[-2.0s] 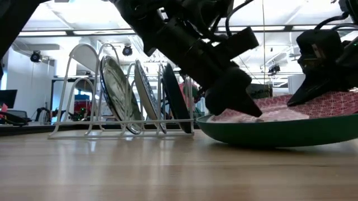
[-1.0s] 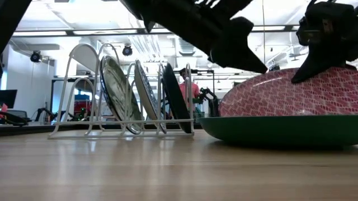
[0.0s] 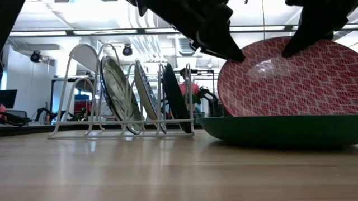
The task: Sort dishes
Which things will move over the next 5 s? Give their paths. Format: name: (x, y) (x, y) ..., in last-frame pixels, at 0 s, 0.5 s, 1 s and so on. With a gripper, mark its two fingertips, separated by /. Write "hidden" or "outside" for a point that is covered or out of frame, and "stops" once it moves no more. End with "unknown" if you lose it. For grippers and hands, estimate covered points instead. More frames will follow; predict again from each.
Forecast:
red patterned plate: (293, 85) (281, 76) (275, 73) (272, 68) (256, 45) (240, 22) (230, 8) hidden hidden hidden hidden
robot's left gripper: (236, 58)/(244, 58) (242, 58)/(248, 56) (246, 55)/(246, 55) (247, 52)/(247, 52) (245, 40)/(245, 39) (222, 0)/(222, 0) outside outside outside outside outside
robot's right gripper: (285, 61)/(285, 61) (274, 46)/(274, 46) (272, 45)/(271, 45) (274, 36)/(274, 39) (283, 5)/(283, 13) outside outside outside outside (220, 16)/outside (219, 12)/outside

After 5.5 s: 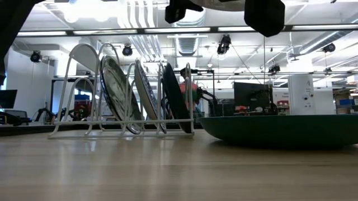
red patterned plate: (227, 0) (227, 0) (227, 0) (232, 3) (237, 6) (211, 4) (163, 0) (110, 0) (91, 0) (91, 4) (91, 20)
robot's left gripper: (201, 5)/outside (198, 10)/outside (193, 7)/outside outside outside outside outside outside outside outside outside
robot's right gripper: (219, 2)/outside (219, 3)/(219, 1) (220, 1)/outside (220, 6)/(221, 6) outside outside outside outside outside outside outside

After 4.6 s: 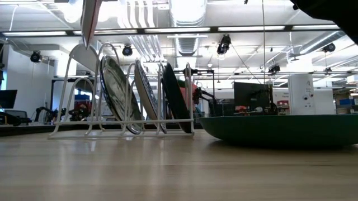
red patterned plate: (92, 5) (91, 24) (96, 40) (96, 55) (98, 65) (101, 73) (101, 79) (103, 89) (106, 93) (107, 96) (108, 97)
white wire dish rack: (122, 95) (122, 95) (122, 95) (122, 95) (122, 95) (126, 95) (128, 95) (134, 95) (140, 95) (142, 95) (143, 95)
green marbled plate: (121, 95) (121, 95) (121, 95) (121, 95) (121, 95) (124, 95) (125, 95) (130, 95) (134, 95) stops
blue and white plate: (149, 96) (149, 96) (149, 96) (149, 96) (149, 96) (152, 96) (153, 96) (157, 96) (161, 96) stops
dark teal plate: (177, 98) (177, 98) (177, 98) (177, 98) (177, 98) (180, 98) (182, 98) (186, 99) (189, 99) stops
robot's right gripper: outside outside (96, 1)/(97, 1) (94, 19)/(95, 19) (98, 28)/(99, 28) (101, 38)/(102, 38) (102, 46)/(102, 46) (103, 58)/(104, 58) (105, 64)/(106, 64) (106, 66)/(107, 66) (105, 66)/(107, 67)

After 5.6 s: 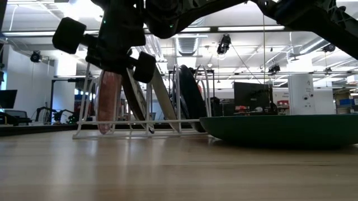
robot's right gripper: (103, 68)/(106, 69) (99, 65)/(106, 68) (92, 61)/(106, 67) (88, 56)/(100, 62) (89, 53)/(101, 59) (89, 59)/(102, 66) (82, 54)/(95, 63) (82, 51)/(82, 51) (93, 61)/(93, 61) (96, 66)/(96, 66) (103, 72)/(103, 72)

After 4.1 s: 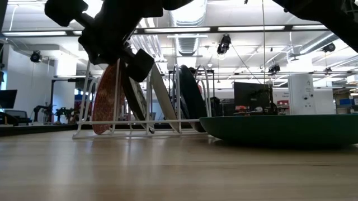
robot's left gripper: outside outside outside outside outside (138, 0)/outside outside outside (84, 21)/(84, 21) (65, 49)/(65, 49) (63, 75)/(63, 75)
robot's right gripper: (94, 62)/(94, 62) (98, 68)/(98, 68) (103, 72)/(103, 72) (99, 47)/(99, 47) (160, 20)/(160, 20) (206, 8)/(206, 8) (235, 13)/(235, 13) (260, 42)/(260, 42) (249, 59)/(249, 59) (275, 84)/(275, 85) (283, 82)/(275, 93)

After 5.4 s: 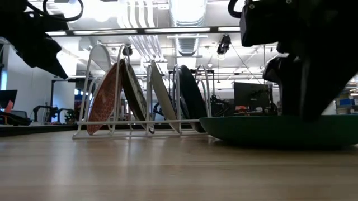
green plate: (294, 130) (292, 127) (285, 118) (255, 43) (208, 4) (163, 0) (138, 0) (131, 0) (131, 8) (130, 20) (130, 28)
robot's left gripper: (68, 76)/(68, 76) (81, 70)/(81, 70) (76, 75)/(76, 75) (73, 76)/(73, 76) (73, 83)/(73, 83) (75, 82)/(75, 82) (78, 79)/(78, 79) (77, 81)/(77, 81) (79, 81)/(79, 81) (80, 86)/(80, 86) (78, 92)/(78, 92)
robot's right gripper: (307, 124)/(289, 127) (308, 152)/(297, 150) (293, 124)/(292, 124) outside outside outside outside outside outside outside outside

